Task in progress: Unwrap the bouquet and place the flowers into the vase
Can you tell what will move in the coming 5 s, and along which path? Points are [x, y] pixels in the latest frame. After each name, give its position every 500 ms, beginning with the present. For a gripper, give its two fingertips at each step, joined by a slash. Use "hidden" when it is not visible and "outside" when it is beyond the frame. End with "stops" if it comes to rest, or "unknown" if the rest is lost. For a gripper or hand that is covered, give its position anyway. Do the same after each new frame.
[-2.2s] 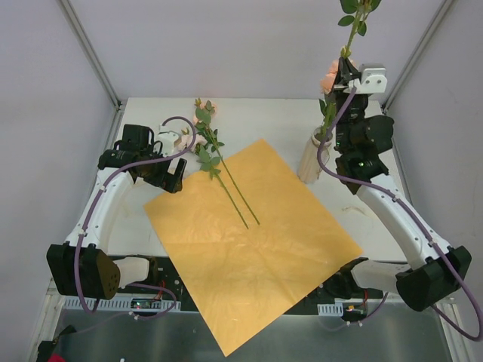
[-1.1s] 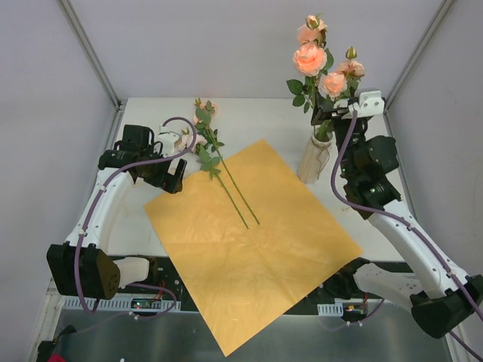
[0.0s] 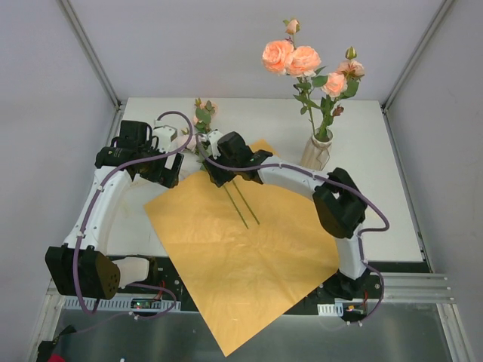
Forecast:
pale pink rose stem: [209, 167] [209, 167] [210, 167] [223, 151] [257, 111] [291, 72] [320, 47] [341, 49] [362, 51] [363, 66] [353, 84]
robot's left gripper: [152, 171]/[177, 182] [151, 173]/[176, 184] [151, 175]/[176, 186] [149, 174]/[174, 186] [142, 172]/[169, 182] [127, 158]/[157, 161] [134, 158]/[162, 162] [139, 158]/[165, 163] [140, 157]/[166, 164] [141, 160]/[167, 167] [143, 161]/[168, 169]
robot's right gripper: [212, 180]/[223, 171] [212, 177]/[222, 170] [214, 178]/[222, 172] [218, 177]/[219, 176] [217, 154]/[217, 154] [242, 112]/[243, 111] [354, 57]/[355, 56] [367, 57]/[367, 57] [359, 68]/[359, 68] [348, 87]/[350, 87] [334, 101]/[351, 102]

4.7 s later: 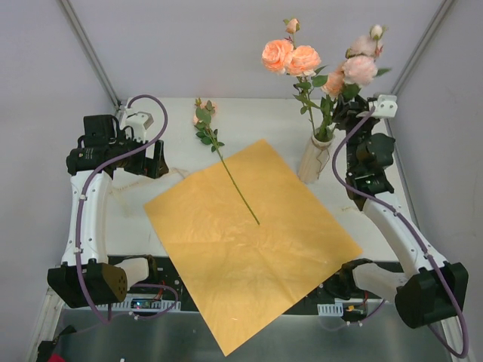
pale pink rose stem: [355, 79] [352, 88] [350, 94] stops
leafy rose stem with small peach blooms: [219, 152] [219, 152] [219, 152] [219, 152] [219, 152] [219, 152] [216, 155] [217, 157] [222, 161] [229, 170] [229, 173]
robot's left gripper: [142, 161]/[168, 169] [143, 161]/[169, 168] [144, 159]/[169, 167] [143, 160]/[168, 167] [144, 163]/[169, 171] [145, 167]/[169, 175] stops
robot's right gripper: [341, 93]/[355, 94] [298, 120]/[318, 114] [218, 155]/[233, 141] [213, 174]/[227, 162] [214, 166]/[224, 159] [221, 167]/[230, 162] [219, 169]/[223, 166] [225, 167]/[225, 167] [224, 153]/[224, 153] [249, 189]/[249, 189] [225, 177]/[233, 173]

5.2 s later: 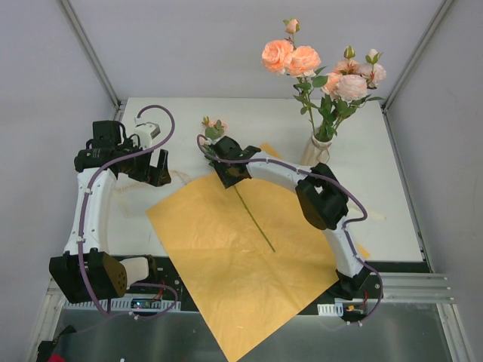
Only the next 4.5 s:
leafy rose stem with small peach blooms: [229, 173] [228, 172] [225, 168] [221, 152] [218, 104] [287, 51] [352, 44] [363, 48] [355, 54] [343, 64]
robot's right gripper: [227, 184]/[234, 180] [229, 184]/[234, 181] [230, 181]/[230, 181] [227, 162]/[227, 162] [231, 129]/[232, 128] [290, 47]/[290, 47] [352, 48]/[352, 48] [358, 54]/[358, 54] [345, 68]/[348, 69] [338, 87]/[369, 88]

